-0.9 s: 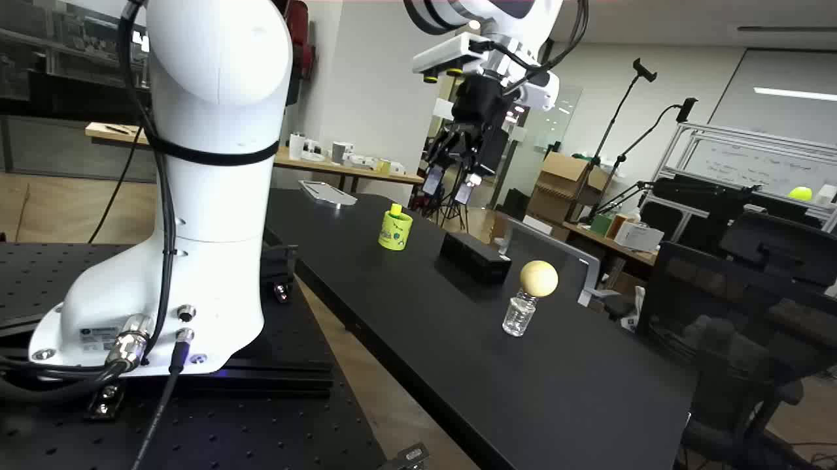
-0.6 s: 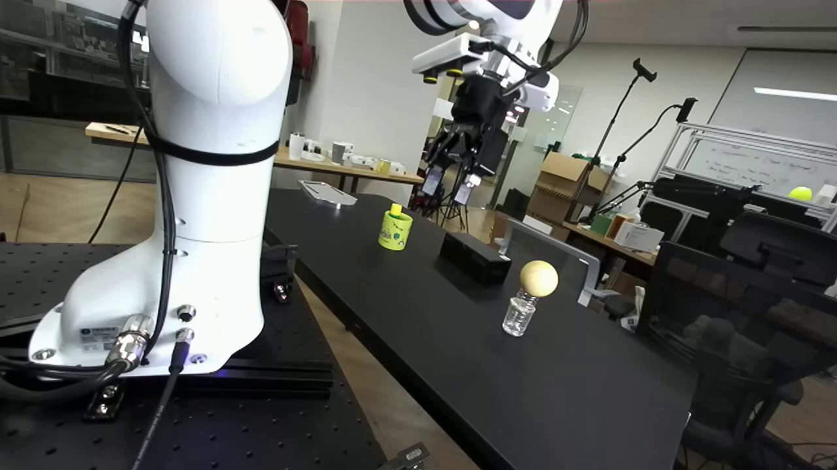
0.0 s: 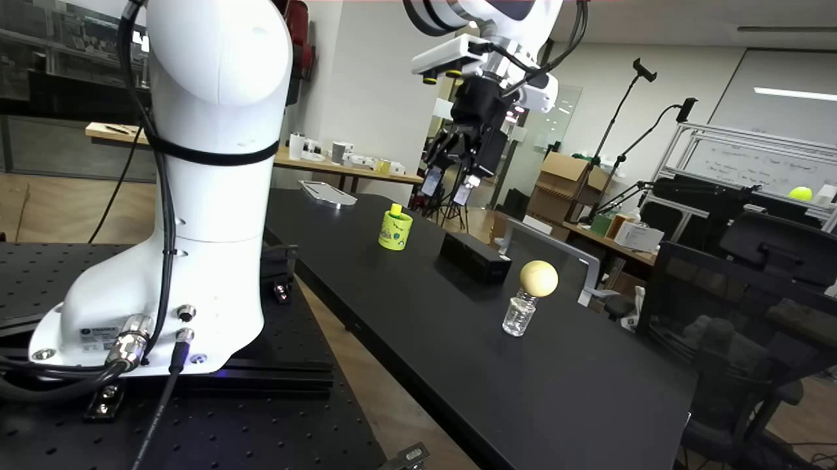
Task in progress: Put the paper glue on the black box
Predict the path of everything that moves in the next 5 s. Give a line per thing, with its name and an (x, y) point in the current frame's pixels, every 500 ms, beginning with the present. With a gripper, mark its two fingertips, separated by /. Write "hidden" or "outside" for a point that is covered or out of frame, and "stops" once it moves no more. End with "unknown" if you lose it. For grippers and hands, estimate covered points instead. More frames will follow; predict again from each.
gripper: (459, 203)/(430, 194) (460, 203)/(430, 195) (461, 204)/(430, 195) (474, 203)/(435, 194) (464, 190)/(418, 183) (441, 166)/(398, 162) (440, 167)/(398, 163) (446, 169)/(406, 166) (450, 170)/(414, 167) (431, 170)/(400, 166) (426, 174)/(395, 168)

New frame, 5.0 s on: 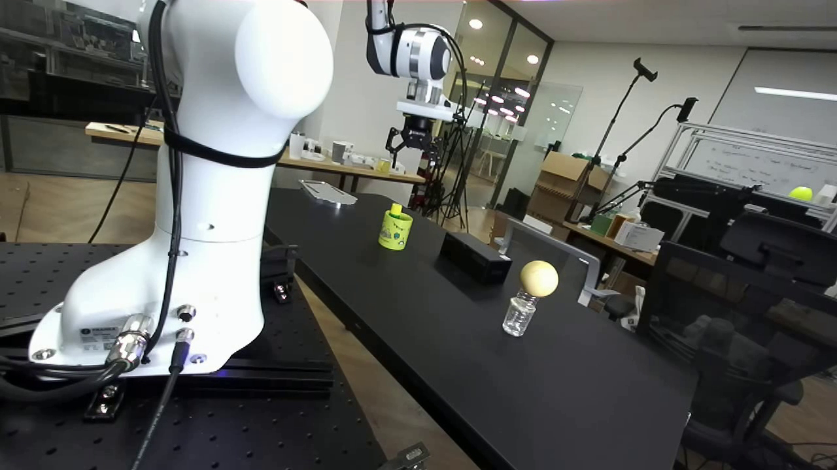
green and yellow glue stick: (394, 225) (394, 225) (394, 225) (394, 225) (394, 225) (394, 225) (404, 201) (442, 196) (482, 198) (500, 215) (499, 227)
gripper: (426, 174)/(395, 168) (427, 176)/(396, 171) (429, 186)/(400, 179) (419, 199)/(392, 192) (406, 209)/(385, 203) (402, 210)/(392, 207) (412, 187)/(402, 185) (442, 168)/(432, 166) (493, 182)/(481, 181) (509, 200)/(497, 198) (508, 212)/(498, 210)

